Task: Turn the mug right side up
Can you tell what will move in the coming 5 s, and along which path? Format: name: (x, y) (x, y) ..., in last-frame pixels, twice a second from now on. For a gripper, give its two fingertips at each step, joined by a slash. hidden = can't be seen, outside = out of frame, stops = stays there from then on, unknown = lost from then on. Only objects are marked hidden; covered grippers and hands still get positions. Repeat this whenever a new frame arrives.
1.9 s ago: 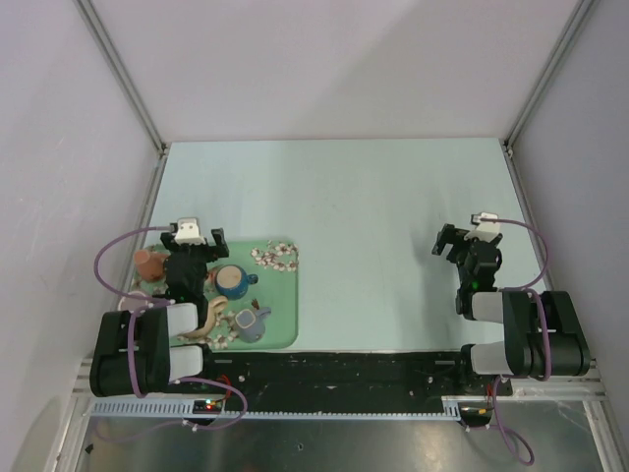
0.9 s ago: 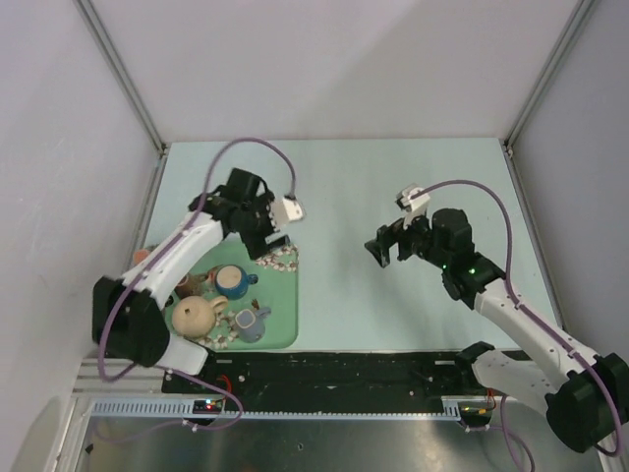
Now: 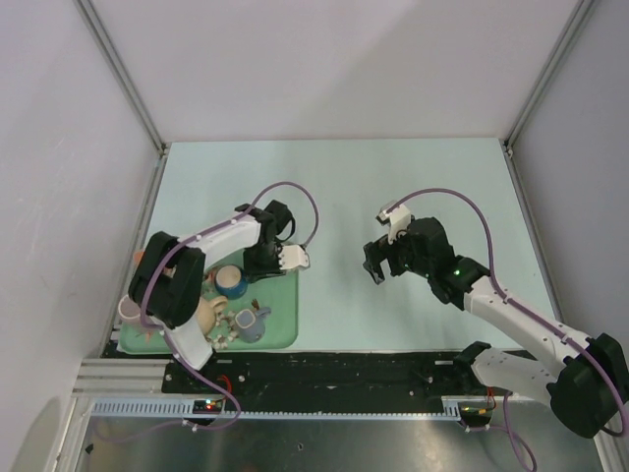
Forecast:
blue mug: (233, 281) (247, 249) (274, 207) (284, 199) (293, 204) (328, 208) (401, 237) (448, 256) (448, 256) (448, 256) hidden
grey mug: (251, 324) (251, 324) (251, 324) (251, 324) (251, 324) (251, 324) (251, 324) (250, 324) (245, 321) (244, 308) (271, 216)
robot's left gripper: (251, 273)/(252, 282) (264, 241)/(265, 242) (284, 176)/(285, 177) (293, 176)/(293, 176) (300, 184)/(300, 184) (269, 163)/(293, 182) (267, 235)/(281, 262) (262, 294)/(266, 325) (261, 302)/(263, 315) (261, 300)/(261, 300) (279, 174)/(280, 175)
robot's right gripper: (365, 265)/(391, 246) (358, 259)/(386, 242) (288, 245)/(308, 233) (282, 224)/(298, 215) (285, 211)/(298, 204) (329, 204)/(330, 204) (426, 251)/(427, 251) (430, 255)/(434, 256) (424, 247)/(443, 251) (417, 236)/(451, 241) (326, 236)/(346, 224)

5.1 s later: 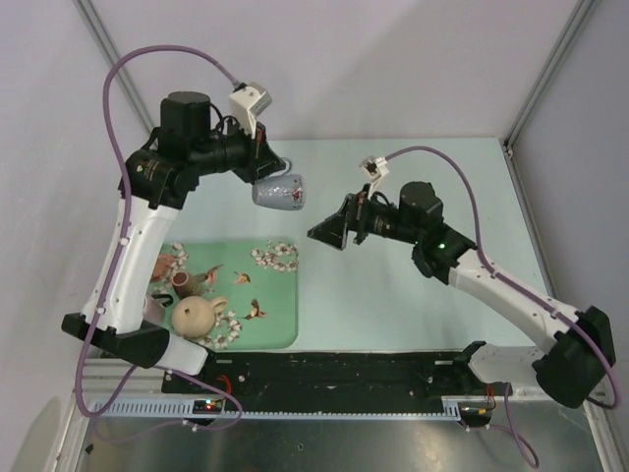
grey mug: (279, 191) (287, 197) (311, 206) (370, 225) (394, 246) stops
round beige mug: (197, 316) (197, 316) (197, 316) (197, 316) (197, 316) (197, 313) (209, 289) (267, 205) (296, 215) (340, 238) (357, 265)
brown mug: (188, 284) (188, 284) (188, 284) (188, 284) (188, 284) hidden hidden (185, 259) stops
robot's left gripper: (285, 164)/(285, 164) (294, 171)/(295, 171) (292, 166)/(303, 175) (233, 198)/(259, 223) (209, 279)/(221, 309) (216, 297)/(220, 309) (234, 270)/(235, 272) (276, 172)/(278, 175) (283, 166)/(293, 179) (212, 188)/(241, 210) (178, 232)/(197, 256)
robot's right gripper: (309, 231)/(325, 220) (296, 211)/(307, 201) (295, 200)/(295, 199) (362, 232)/(364, 232) (384, 252)/(385, 252) (376, 252)/(390, 249) (364, 237)/(398, 228) (302, 213)/(323, 201) (284, 202)/(284, 202) (329, 245)/(330, 245) (339, 269)/(340, 269)

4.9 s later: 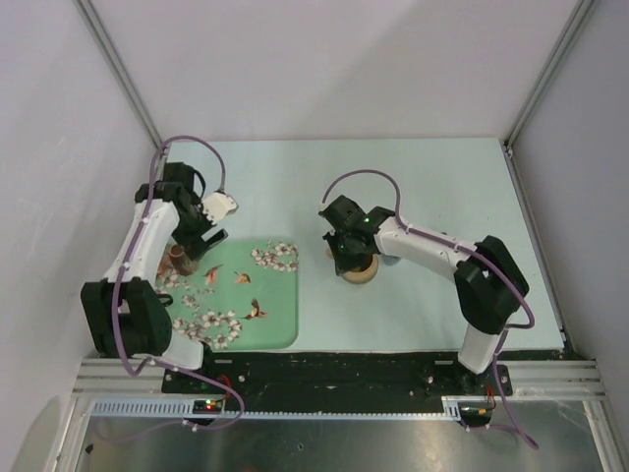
brown mug: (185, 259) (185, 259) (185, 259) (185, 259) (213, 224) (255, 193) (269, 199) (314, 224) (361, 288) (367, 296) (367, 296)
robot's left gripper: (180, 233)/(199, 258) (188, 231)/(200, 251) (195, 251)/(200, 261) (198, 267)/(198, 267) (232, 212)/(232, 212) (277, 168)/(277, 168) (293, 176)/(294, 176) (240, 156)/(269, 184) (151, 230)/(171, 256) (151, 249)/(162, 272) (157, 247)/(165, 263)
robot's right gripper: (341, 271)/(342, 271) (338, 265)/(340, 264) (332, 266)/(347, 260) (329, 261)/(351, 253) (320, 241)/(348, 232) (276, 199)/(288, 194) (277, 196)/(279, 195) (314, 225)/(314, 225) (354, 301)/(354, 301) (353, 307)/(360, 301) (344, 316)/(370, 295)

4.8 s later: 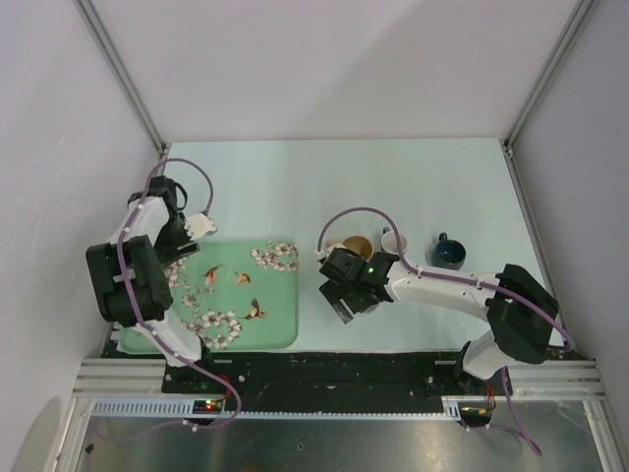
salmon orange mug: hidden hidden (185, 233) (252, 192) (290, 195) (355, 211) (405, 260) (420, 295) stops
pale pink mug with black handle: hidden hidden hidden hidden (141, 311) (141, 311) (141, 311) (141, 311) (141, 311) (178, 247) (255, 219)
robot's left gripper: (156, 248)/(166, 267) (159, 253)/(161, 256) (184, 221)/(184, 221) (261, 162)/(261, 162) (283, 171)/(284, 172) (218, 164)/(247, 189) (176, 250)/(194, 276) (159, 279)/(173, 304) (152, 294)/(156, 303) (170, 247)/(170, 248) (269, 189)/(269, 190)
robot's right gripper: (346, 314)/(369, 296) (340, 311)/(367, 289) (323, 264)/(353, 249) (275, 207)/(296, 203) (280, 189)/(282, 189) (353, 211)/(356, 211) (413, 298)/(416, 298) (401, 295)/(415, 297) (399, 286)/(423, 288) (392, 253)/(423, 255) (299, 217)/(324, 210)

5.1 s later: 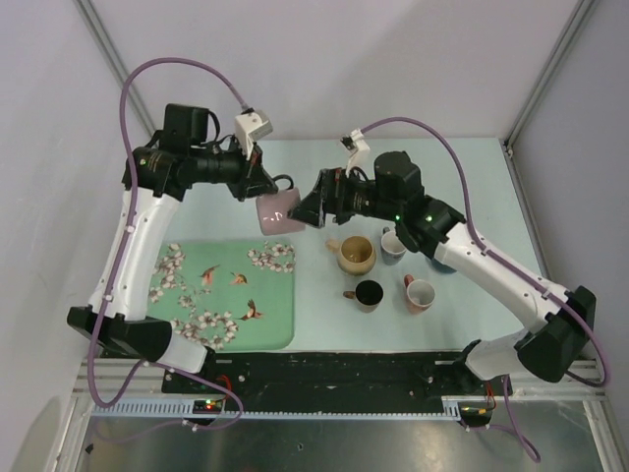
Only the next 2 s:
pale pink mug with black handle: (280, 210) (301, 211) (472, 200) (496, 254) (500, 266)
robot's left gripper: (278, 188)/(278, 188) (272, 169)/(292, 193) (207, 202)/(234, 227) (208, 233)/(234, 255) (196, 219)/(228, 232)
robot's right gripper: (289, 213)/(310, 206) (295, 208)/(296, 208) (458, 187)/(459, 187) (491, 251)/(492, 252) (476, 238)/(507, 255)

